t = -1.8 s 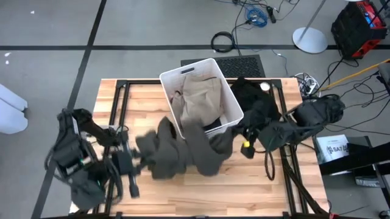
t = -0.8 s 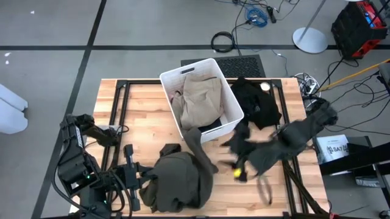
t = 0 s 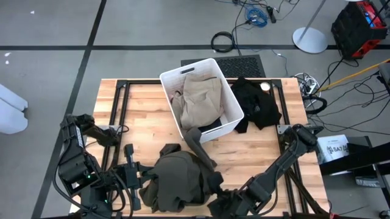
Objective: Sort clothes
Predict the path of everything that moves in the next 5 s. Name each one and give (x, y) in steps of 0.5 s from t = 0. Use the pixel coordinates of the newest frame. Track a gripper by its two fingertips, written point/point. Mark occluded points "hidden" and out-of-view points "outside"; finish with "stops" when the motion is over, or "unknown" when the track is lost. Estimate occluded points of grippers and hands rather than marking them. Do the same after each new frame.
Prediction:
dark olive garment: (178, 178) (179, 178) (180, 179) (185, 178) (190, 156) (188, 158) (186, 196) (191, 189) stops
robot's left gripper: (161, 169)/(161, 171) (161, 168)/(162, 170) (161, 169)/(162, 171) (152, 175)/(152, 178) (128, 133)/(128, 135) (142, 177)/(142, 179) (150, 196)/(150, 198) (152, 179)/(152, 180) (157, 176)/(158, 178) stops
robot's right gripper: (208, 205)/(204, 194) (204, 209)/(199, 200) (202, 195)/(202, 194) (223, 167)/(223, 167) (270, 98)/(270, 98) (248, 166)/(248, 166) (249, 193)/(249, 193) (246, 161)/(246, 161) (243, 173)/(243, 170) (239, 180)/(239, 173) (206, 186)/(203, 179)

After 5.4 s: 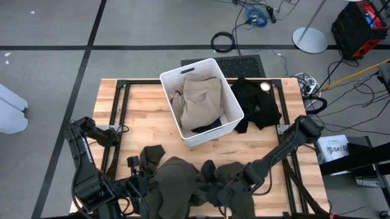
dark olive garment: (192, 189) (192, 188) (192, 188) (197, 180) (203, 170) (205, 168) (206, 167) (205, 167) (204, 165) stops
robot's left gripper: (159, 176)/(160, 180) (161, 174)/(162, 177) (160, 175)/(161, 178) (160, 173)/(163, 185) (165, 186)/(170, 201) (198, 183)/(204, 195) (202, 176)/(209, 186) (196, 181)/(197, 182) (168, 145)/(169, 145) (155, 115)/(155, 116) (150, 127)/(154, 136)
robot's right gripper: (199, 188)/(196, 181) (190, 184)/(187, 182) (182, 177)/(182, 177) (202, 153)/(202, 153) (232, 129)/(232, 129) (228, 125)/(228, 125) (228, 126)/(228, 126) (230, 126)/(230, 126) (225, 130)/(225, 130) (219, 127)/(219, 127) (218, 125)/(218, 125)

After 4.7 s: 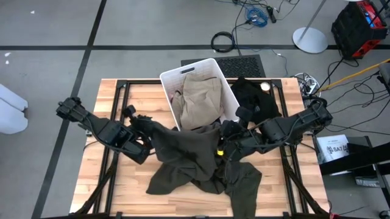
dark olive garment: (202, 162) (205, 164) (206, 165) (206, 165) (206, 165) (206, 165) (203, 164) (195, 162) (187, 159) (188, 166) (189, 171)
robot's left gripper: (152, 116)/(155, 121) (148, 138)/(151, 148) (188, 193)/(190, 204) (206, 187)/(211, 196) (203, 182)/(207, 191) (204, 178)/(207, 187) (201, 184)/(202, 185) (168, 172)/(168, 173) (139, 145)/(139, 146) (142, 172)/(142, 172) (133, 177)/(134, 179)
robot's right gripper: (219, 126)/(219, 126) (218, 123)/(218, 123) (218, 124)/(218, 124) (217, 124)/(217, 124) (217, 124)/(217, 124) (217, 124)/(217, 124) (217, 125)/(217, 125) (225, 121)/(225, 121) (235, 116)/(235, 116) (250, 142)/(250, 142) (255, 149)/(255, 149)

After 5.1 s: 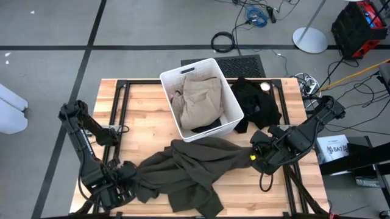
dark olive garment: (190, 172) (187, 173) (185, 174) (183, 175) (183, 175) (184, 175) (186, 175) (176, 163) (175, 153) (175, 143) (176, 134)
robot's left gripper: (131, 178)/(132, 182) (150, 191)/(150, 199) (192, 195)/(194, 201) (204, 187)/(207, 193) (208, 177)/(211, 182) (212, 177)/(212, 178) (184, 193)/(184, 194) (133, 149)/(133, 150) (61, 114)/(61, 115) (74, 70)/(74, 71) (96, 108)/(96, 109)
robot's right gripper: (255, 149)/(255, 149) (255, 149)/(255, 149) (254, 150)/(254, 150) (253, 150)/(253, 150) (252, 151)/(252, 151) (252, 150)/(252, 150) (243, 155)/(243, 155) (226, 138)/(226, 138) (278, 116)/(278, 116) (202, 58)/(202, 58) (235, 91)/(235, 91)

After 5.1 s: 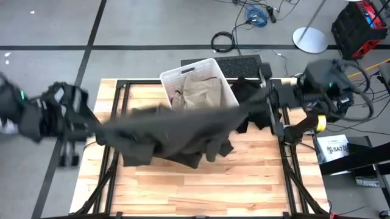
dark olive garment: (176, 132) (187, 169) (193, 180) (192, 178) (192, 176) (192, 176) (192, 176) (193, 176) (197, 174) (203, 172) (207, 171)
robot's left gripper: (103, 128)/(103, 129) (127, 211)/(127, 212) (139, 216)/(139, 217) (158, 174)/(158, 174) (162, 153)/(162, 153) (164, 151)/(165, 153) (163, 135)/(166, 139) (164, 137)/(167, 141) (161, 143)/(163, 148) stops
robot's right gripper: (237, 107)/(237, 107) (247, 167)/(247, 167) (236, 190)/(236, 190) (219, 166)/(219, 166) (221, 147)/(221, 147) (222, 148)/(222, 148) (224, 145)/(226, 140) (229, 154)/(236, 143) (231, 155)/(239, 146) (240, 154)/(240, 154) (260, 149)/(260, 149)

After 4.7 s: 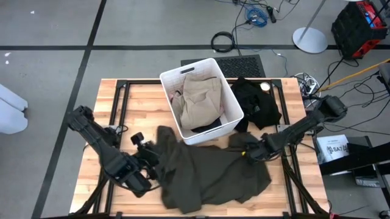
dark olive garment: (205, 171) (208, 171) (198, 171) (189, 172) stops
robot's left gripper: (160, 145)/(163, 150) (159, 146)/(162, 151) (159, 149)/(162, 154) (157, 151)/(160, 156) (155, 154)/(158, 160) (156, 153)/(159, 158) (156, 152)/(159, 158) (157, 157)/(159, 163) (165, 156)/(167, 161) (166, 144)/(171, 152) (171, 153)/(173, 164)
robot's right gripper: (251, 152)/(251, 152) (248, 157)/(248, 157) (218, 161)/(218, 161) (177, 169)/(177, 169) (163, 170)/(163, 170) (164, 174)/(164, 171) (166, 170)/(168, 160) (187, 179)/(187, 167) (211, 176)/(213, 163) (216, 180)/(219, 166) (219, 180)/(222, 167)

